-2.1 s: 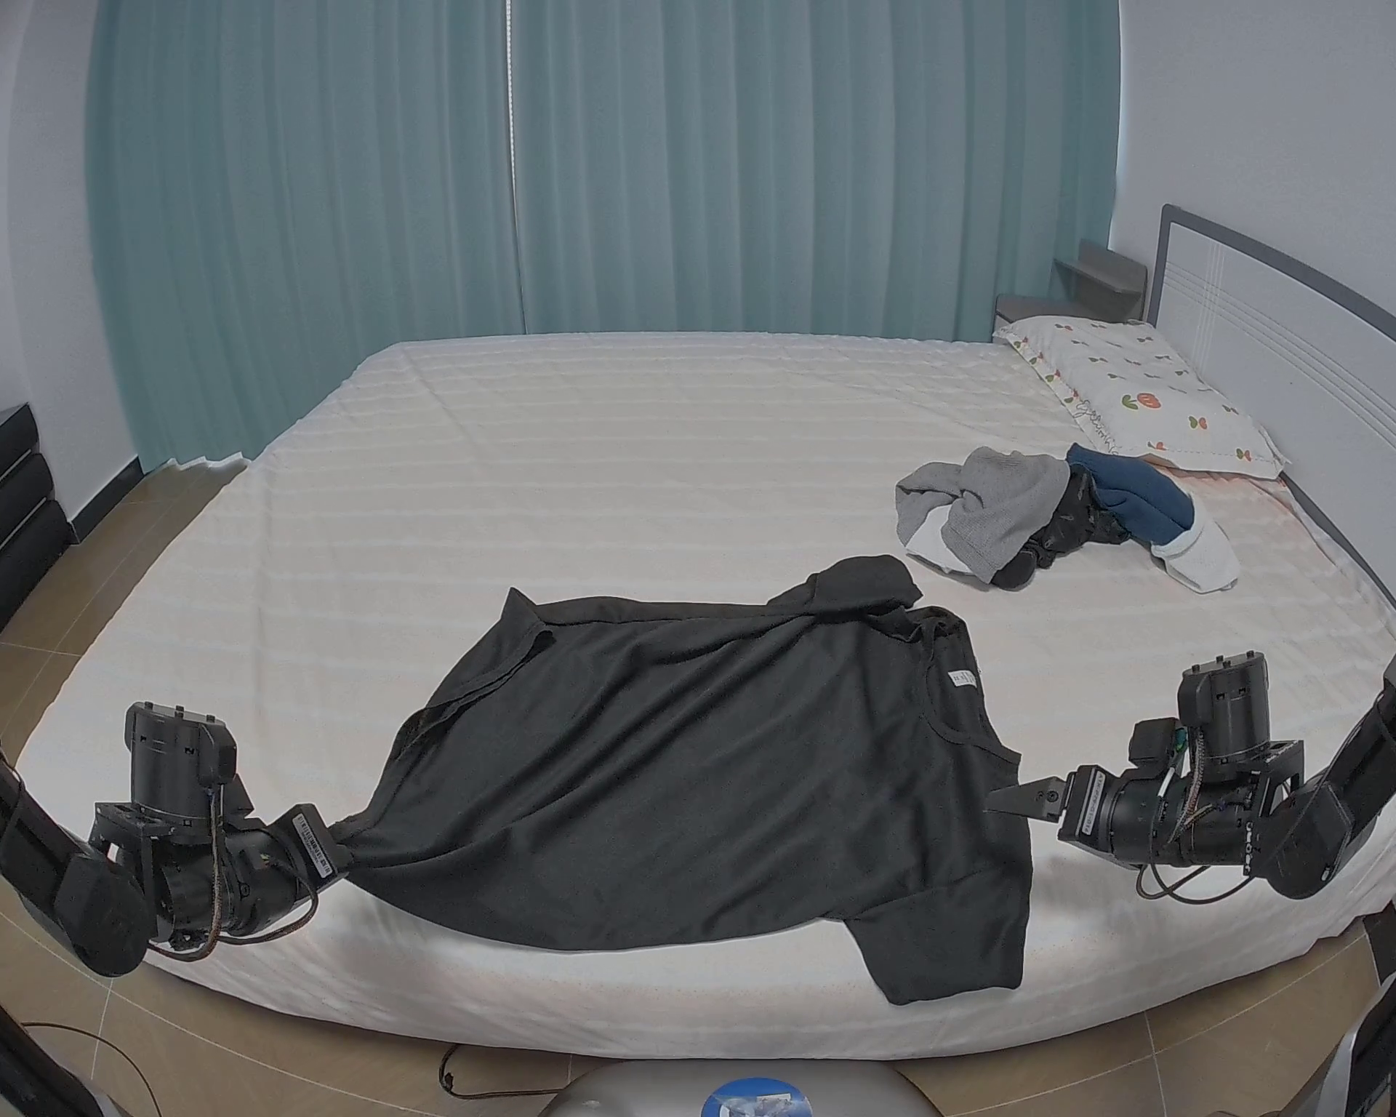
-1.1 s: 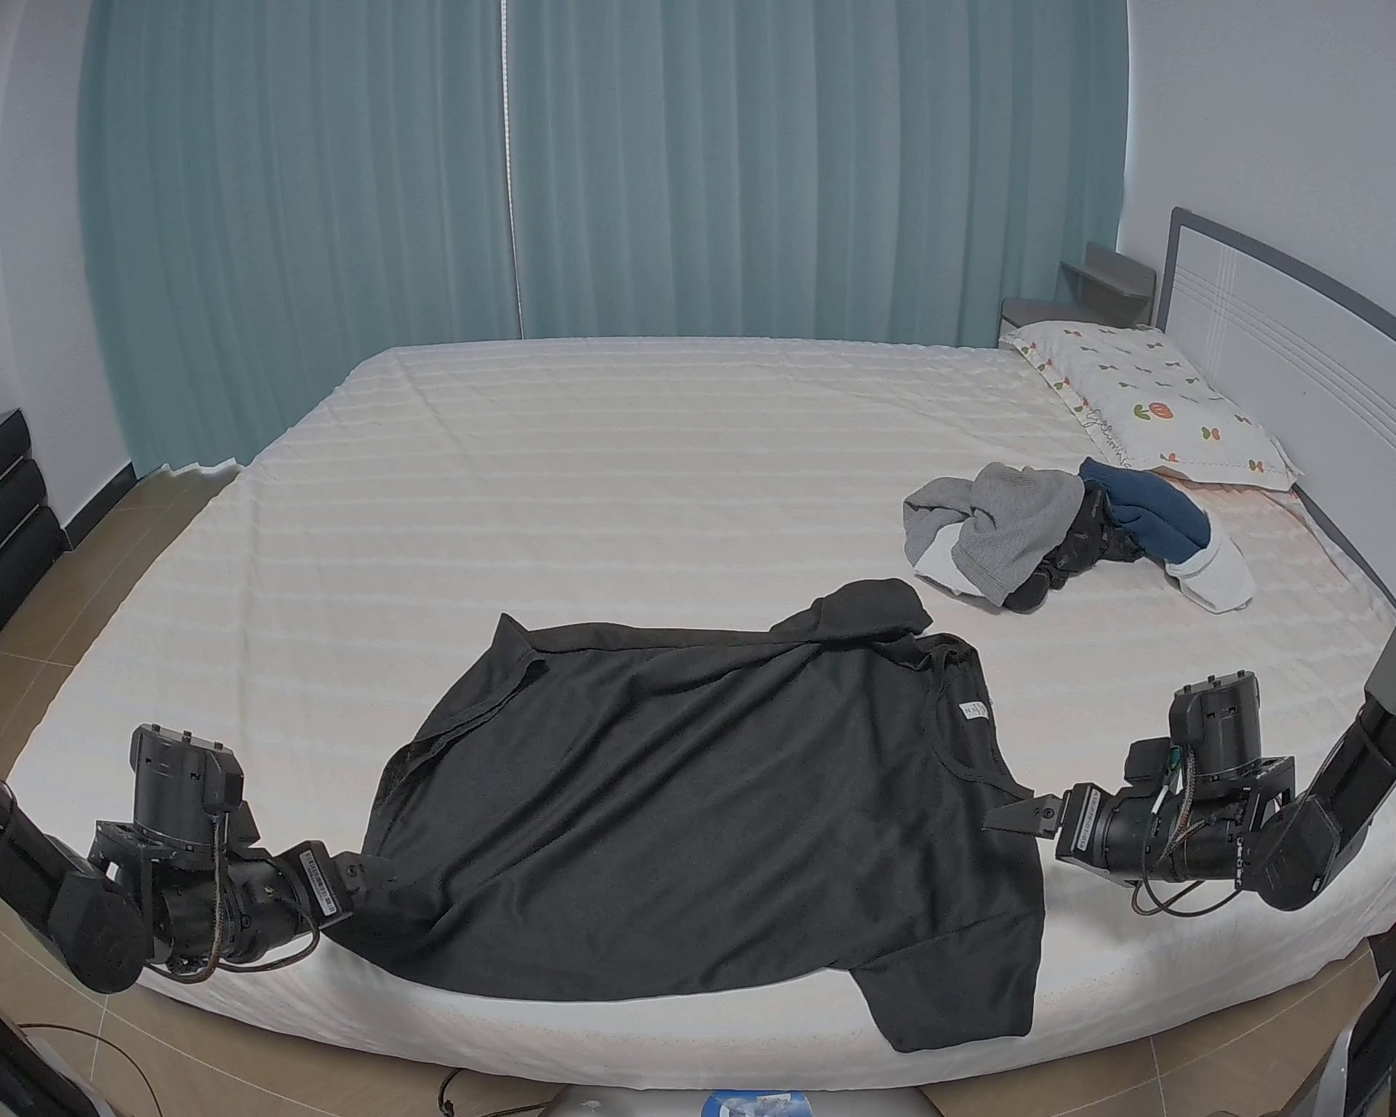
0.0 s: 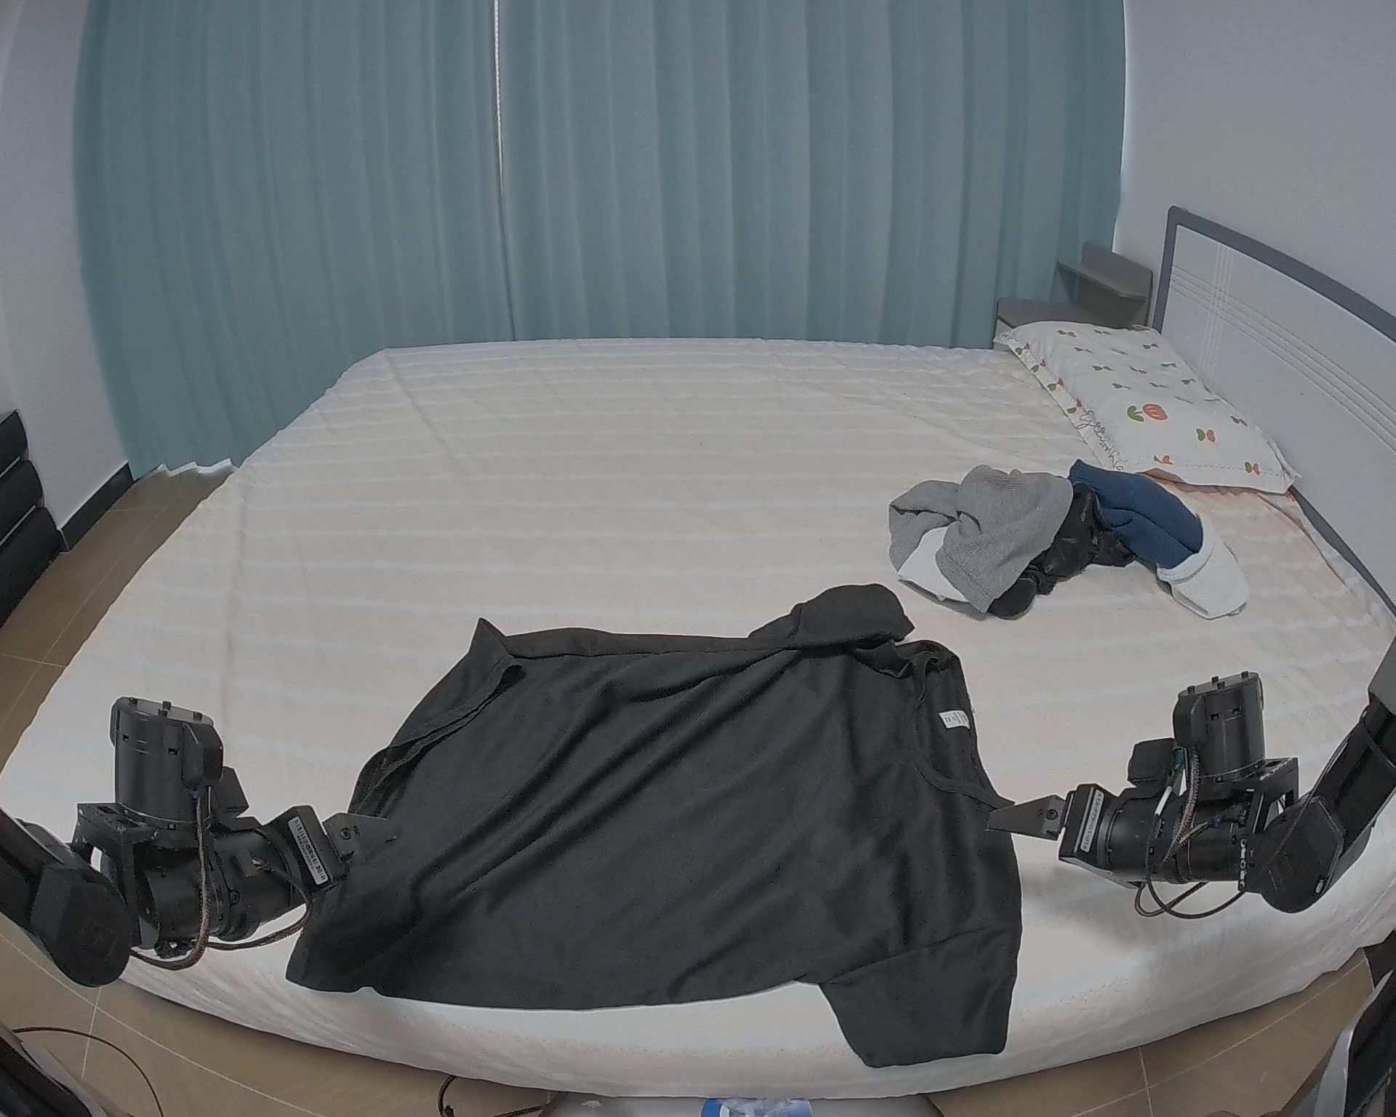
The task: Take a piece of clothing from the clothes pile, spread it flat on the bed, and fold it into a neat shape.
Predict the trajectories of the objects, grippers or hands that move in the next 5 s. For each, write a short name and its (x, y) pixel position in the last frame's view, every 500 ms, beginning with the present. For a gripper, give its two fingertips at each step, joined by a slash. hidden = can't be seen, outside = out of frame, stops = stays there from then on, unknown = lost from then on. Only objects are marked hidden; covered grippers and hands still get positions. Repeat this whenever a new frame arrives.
black t-shirt: (687, 825) (678, 864) (673, 862) (671, 843) (670, 831) (687, 833) (716, 837) stops
robot's left gripper: (304, 878)/(387, 832) (305, 877)/(387, 830) (316, 884)/(395, 831) (317, 878)/(393, 821) (323, 867)/(393, 799) (323, 867)/(393, 800) (359, 762)/(428, 689) (450, 698)/(522, 639) (521, 707)/(590, 646) (506, 707)/(568, 658) (497, 667)/(500, 664)

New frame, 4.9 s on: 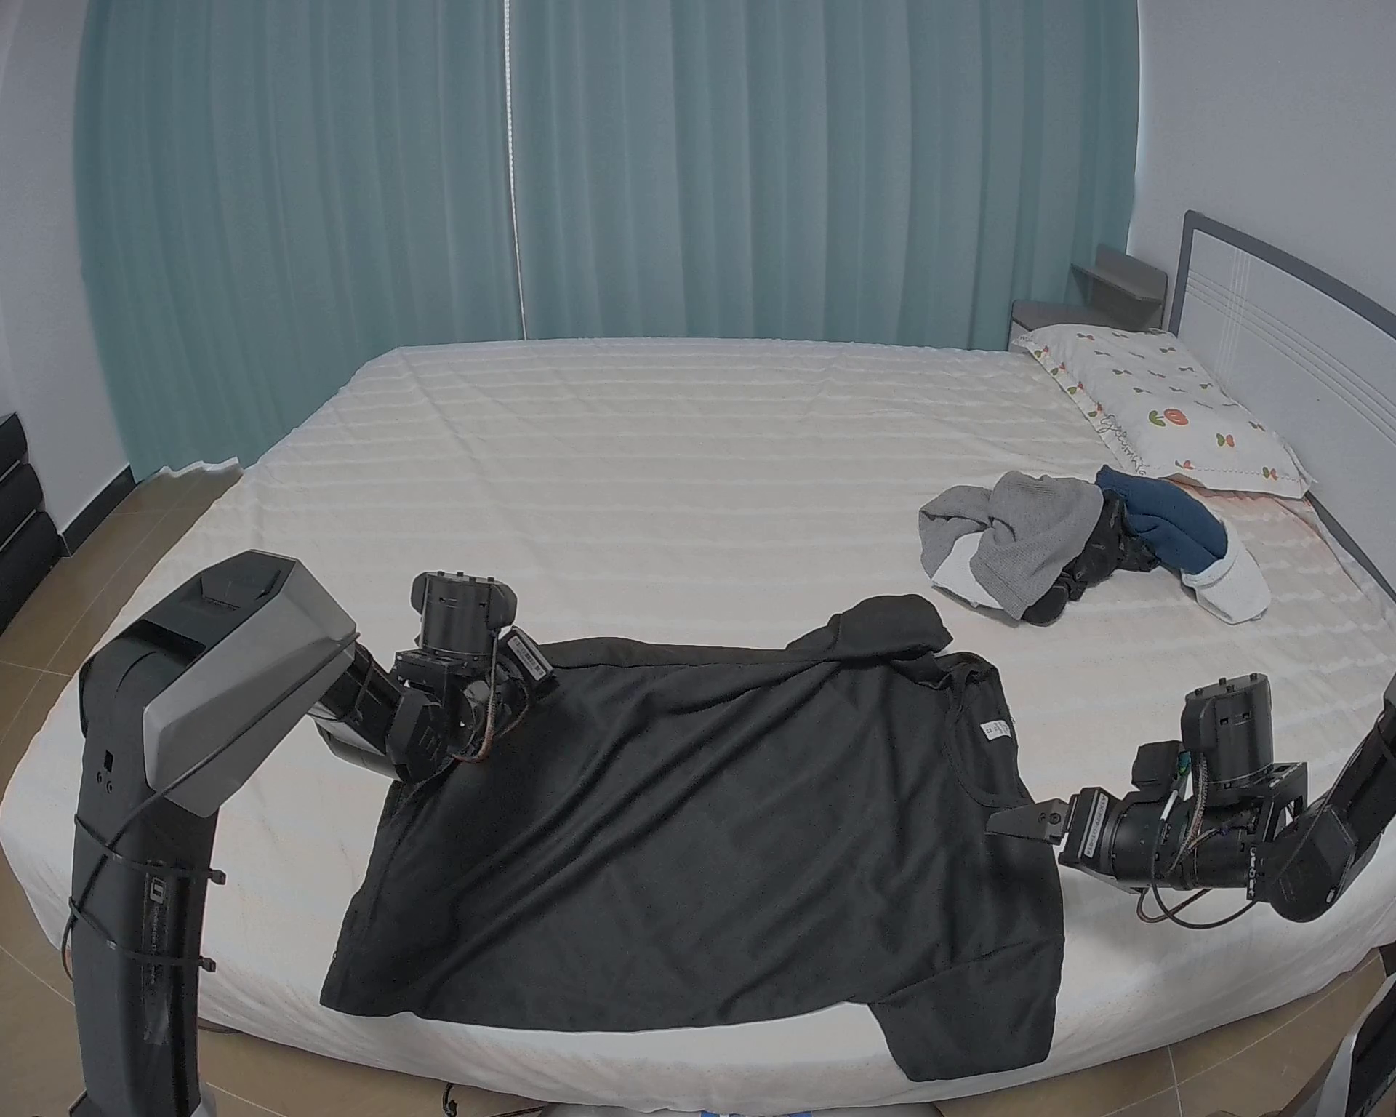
robot's left gripper: (507, 674)/(511, 671) (483, 656)/(495, 644) (493, 694)/(563, 638) (511, 674)/(523, 666) (462, 618)/(466, 614) (420, 636)/(465, 582) (413, 639)/(450, 564) (415, 664)/(450, 587) (415, 672)/(450, 595) stops
robot's right gripper: (994, 814)/(1063, 848) (991, 819)/(1060, 852) (991, 817)/(1060, 851) (984, 822)/(1054, 855) (984, 823)/(1054, 856) (976, 806)/(1046, 840) (933, 689)/(1011, 729) (889, 633)/(972, 668) (895, 605)/(942, 617) (936, 552)/(940, 553) (893, 582)/(968, 606)

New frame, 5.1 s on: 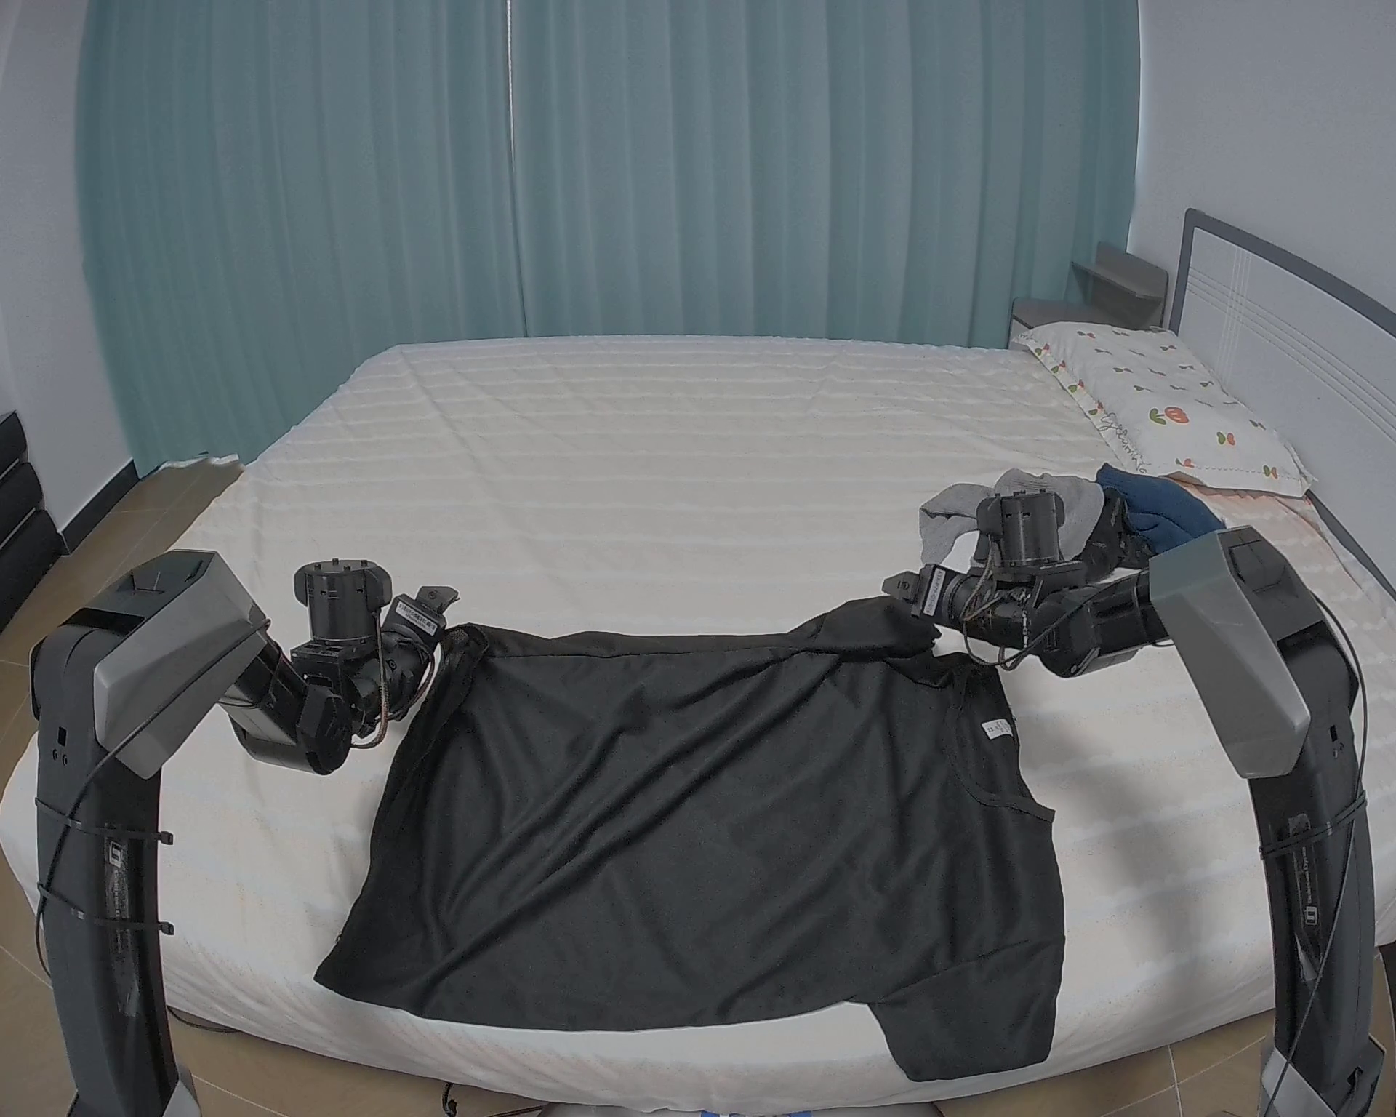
robot's left gripper: (418, 676)/(453, 599) (419, 677)/(455, 602) (419, 676)/(456, 600) (420, 677)/(456, 602) (420, 678)/(456, 602) (419, 680)/(458, 607) (422, 681)/(461, 607) (422, 680)/(461, 607) (421, 669)/(459, 596) (444, 646)/(486, 576) (497, 635)/(549, 569)
robot's right gripper: (894, 571)/(969, 597) (874, 590)/(947, 617) (908, 567)/(912, 569) (924, 565)/(929, 566) (893, 567)/(967, 581) (915, 650)/(991, 657) (939, 633)/(953, 634) (949, 608)/(953, 608) (957, 563)/(961, 564) (960, 592)/(964, 593) (960, 599)/(964, 600)

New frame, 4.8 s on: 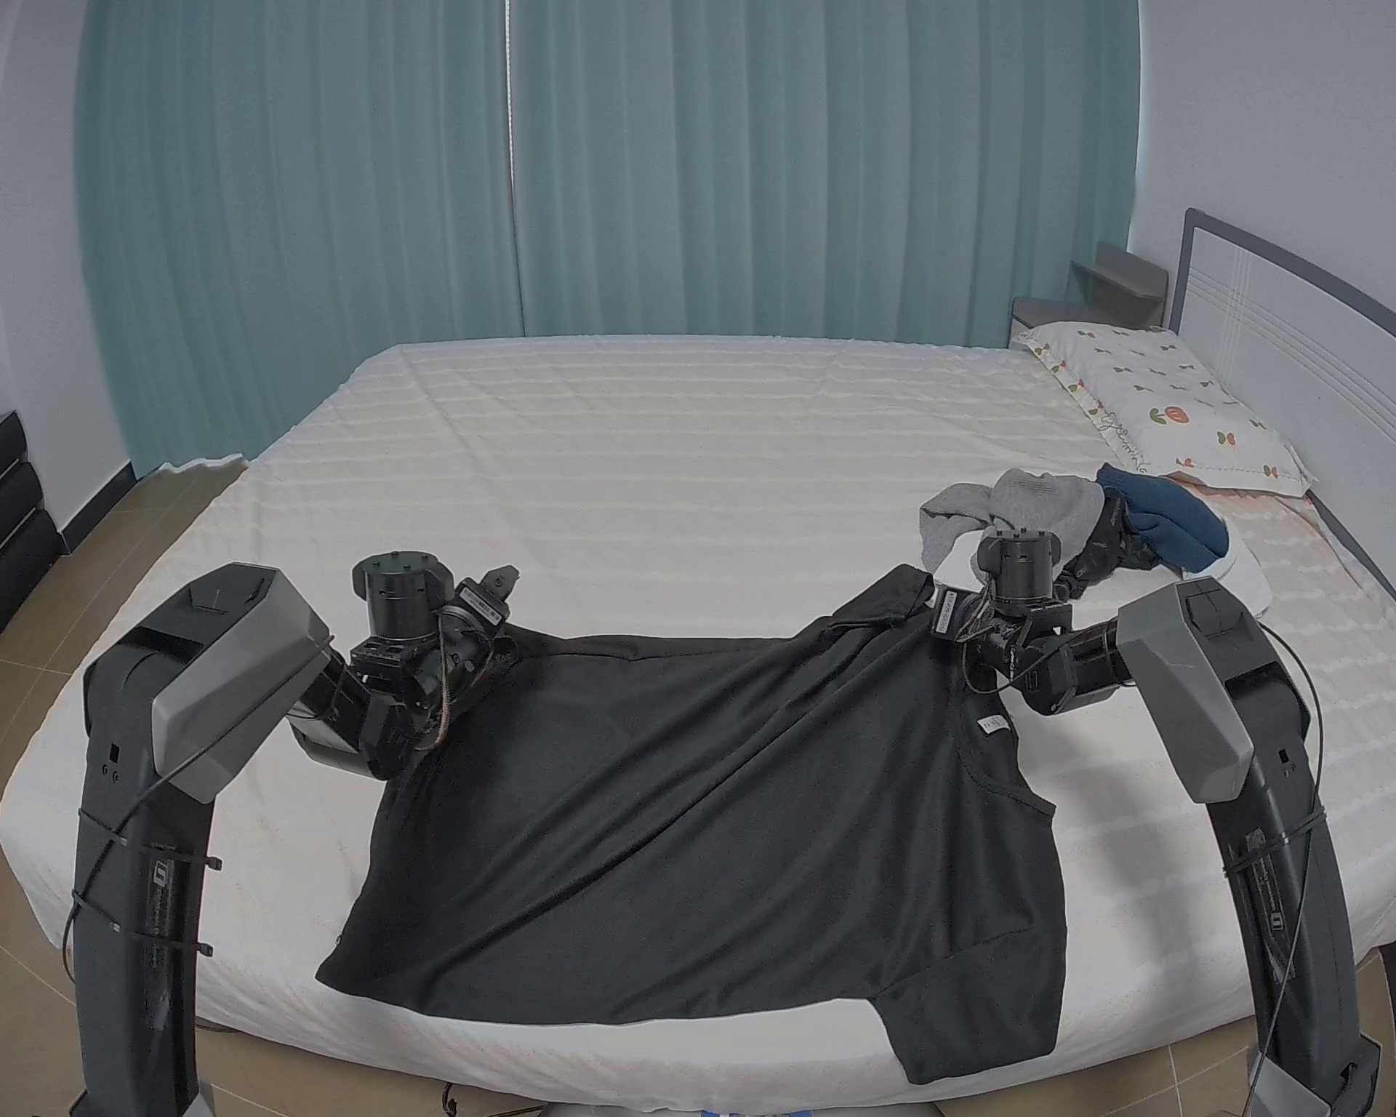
black t-shirt: (720, 822) (720, 822) (720, 822) (709, 818) (700, 811) (692, 801) stops
robot's left gripper: (470, 642)/(519, 576) (508, 646)/(563, 581) (472, 640)/(526, 580) (399, 613)/(445, 550) (390, 602)/(434, 538) (372, 592)/(414, 528) (377, 602)/(419, 538) (377, 605)/(419, 541) (377, 608)/(419, 544) (375, 605)/(417, 542) (369, 595)/(410, 532)
robot's right gripper: (960, 596)/(964, 597) (959, 603)/(963, 604) (960, 602)/(964, 603) (960, 601)/(965, 602) (964, 590)/(968, 591) (958, 579)/(962, 580) (919, 571)/(983, 596) (931, 589)/(1001, 618) (943, 616)/(1008, 647) (977, 627)/(980, 629) (983, 608)/(986, 610)

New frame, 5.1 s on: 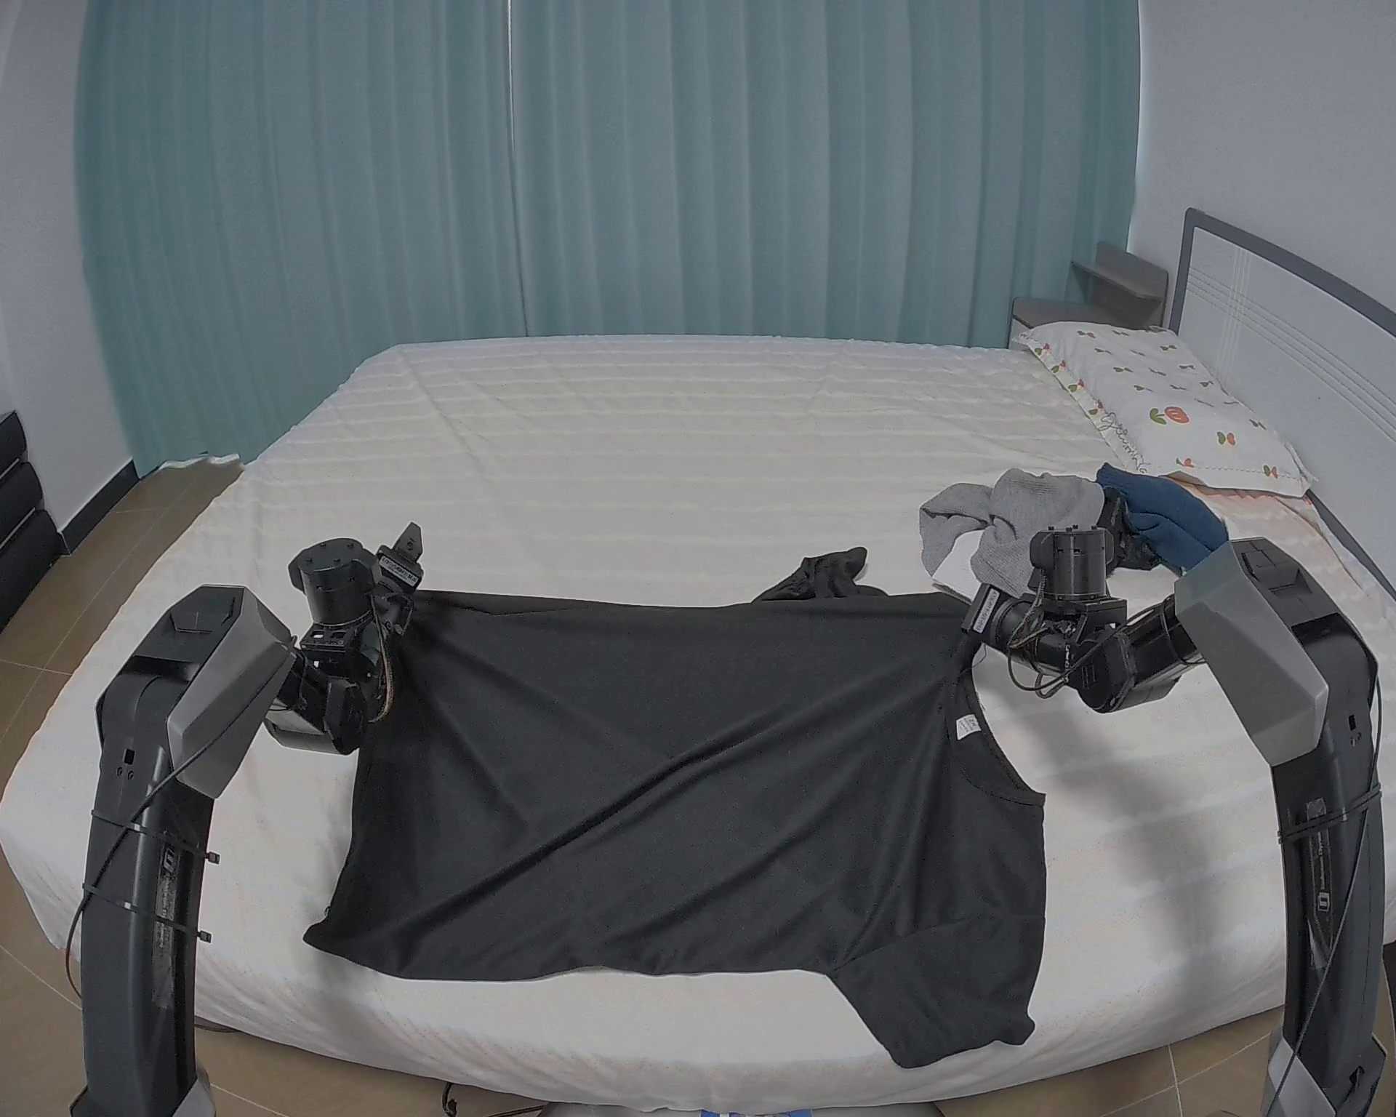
black t-shirt: (687, 792) (687, 794) (687, 794) (687, 796) (687, 796) (687, 795) (685, 761) (685, 707) stops
robot's left gripper: (369, 596)/(410, 533) (371, 612)/(413, 549) (366, 606)/(409, 541) (385, 634)/(431, 571) (353, 629)/(404, 560) (324, 708)/(381, 635) (299, 853)/(359, 783) (298, 865)/(359, 797) (311, 877)/(371, 809) stops
robot's right gripper: (980, 608)/(984, 610) (945, 600)/(1014, 637) (945, 622)/(1019, 659) (946, 626)/(1020, 663) (955, 651)/(1029, 688) (972, 727)/(1046, 766) (982, 800)/(1056, 832) (974, 813)/(1041, 856) (952, 836)/(1020, 879) (940, 840)/(995, 886) (982, 881)/(986, 883)

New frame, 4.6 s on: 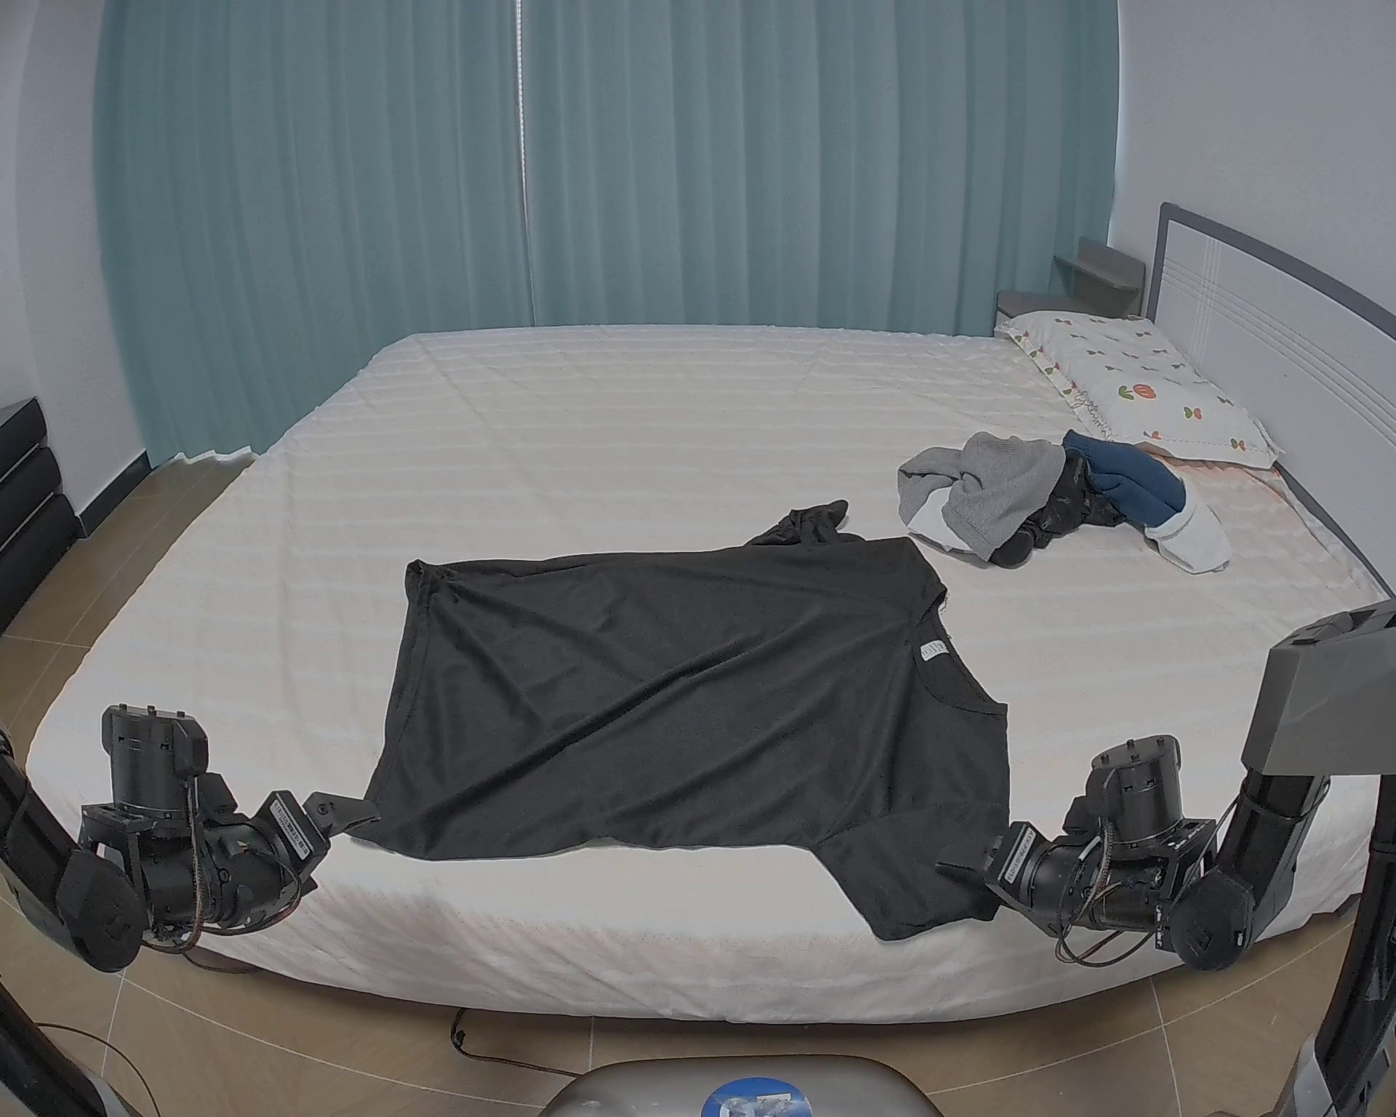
black t-shirt: (685, 702) (689, 708) (697, 716) (705, 722) (704, 723) (701, 726) (698, 736) (696, 740) (696, 741) (705, 742) (722, 751)
robot's left gripper: (312, 882)/(372, 815) (314, 885)/(374, 819) (325, 883)/(384, 818) (354, 865)/(411, 798) (374, 842)/(406, 806) (349, 838)/(353, 834) (335, 874)/(339, 871) (328, 879)/(340, 871) (292, 865)/(359, 810) (293, 851)/(354, 789) (293, 849)/(353, 787)
robot's right gripper: (949, 850)/(983, 878) (993, 885)/(997, 887) (1037, 906)/(1041, 906) (1041, 916)/(1046, 916) (1040, 914)/(1045, 914) (1039, 912)/(1044, 913) (1037, 914)/(1042, 915) (1029, 914)/(1041, 916) (995, 883)/(1070, 900) (996, 872)/(1070, 892) (996, 868)/(1069, 889)

